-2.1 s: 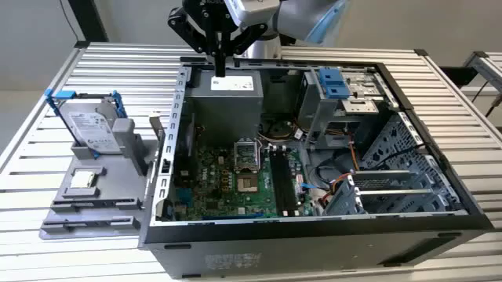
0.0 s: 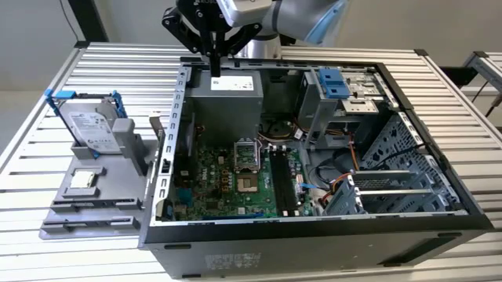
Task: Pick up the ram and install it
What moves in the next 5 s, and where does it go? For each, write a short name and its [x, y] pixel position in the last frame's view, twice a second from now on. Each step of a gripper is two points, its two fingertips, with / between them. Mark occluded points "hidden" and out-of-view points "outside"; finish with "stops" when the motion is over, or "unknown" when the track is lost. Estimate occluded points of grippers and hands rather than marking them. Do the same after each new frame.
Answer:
gripper: [214, 74]/[214, 74] [209, 74]/[209, 74] [204, 75]/[204, 75] [200, 75]/[200, 75] [197, 75]/[197, 75] [193, 76]/[193, 76] [187, 76]/[187, 76] [180, 77]/[180, 77] [173, 77]/[173, 77] [168, 78]/[168, 78] [163, 78]/[163, 78]

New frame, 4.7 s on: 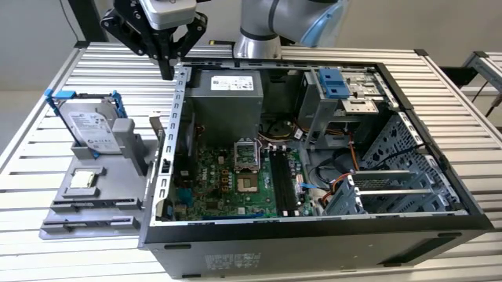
gripper: [166, 78]/[166, 78] [161, 78]/[161, 78] [156, 78]/[156, 78] [151, 78]/[151, 78] [146, 79]/[146, 79] [139, 79]/[139, 79] [135, 79]/[135, 79] [130, 79]/[130, 79] [123, 79]/[123, 79] [117, 80]/[117, 80] [110, 80]/[110, 80]

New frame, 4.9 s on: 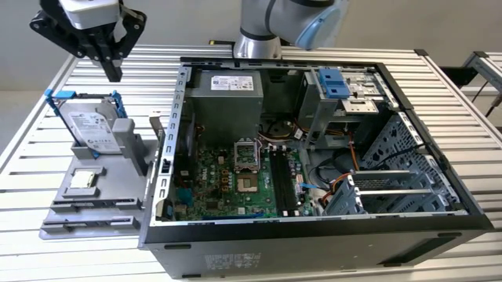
gripper: [111, 80]/[111, 80] [105, 80]/[105, 80] [99, 80]/[99, 80] [92, 80]/[92, 80] [86, 80]/[86, 80] [80, 80]/[80, 80] [73, 81]/[73, 81] [66, 81]/[66, 81] [60, 81]/[60, 81] [53, 81]/[53, 81] [48, 81]/[48, 81]

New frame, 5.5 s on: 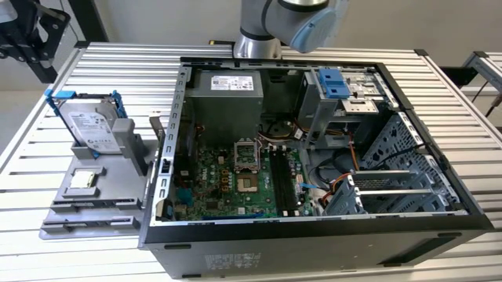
gripper: [43, 82]/[43, 82] [43, 82]/[43, 82] [42, 82]/[42, 82] [42, 84]/[42, 84] [41, 87]/[41, 87] [40, 90]/[40, 90] [39, 93]/[39, 93] [39, 97]/[39, 97] [39, 101]/[39, 101] [34, 110]/[34, 110] [29, 119]/[29, 119]

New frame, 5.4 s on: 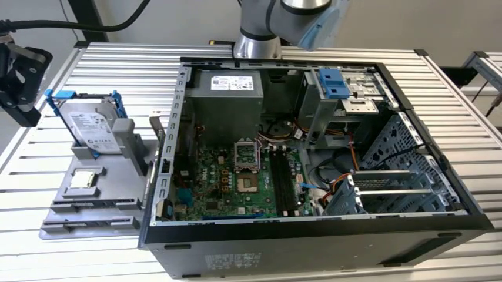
gripper: [25, 125]/[25, 125] [20, 133]/[20, 133] [15, 141]/[15, 141] [11, 147]/[11, 147] [9, 150]/[9, 150] stops

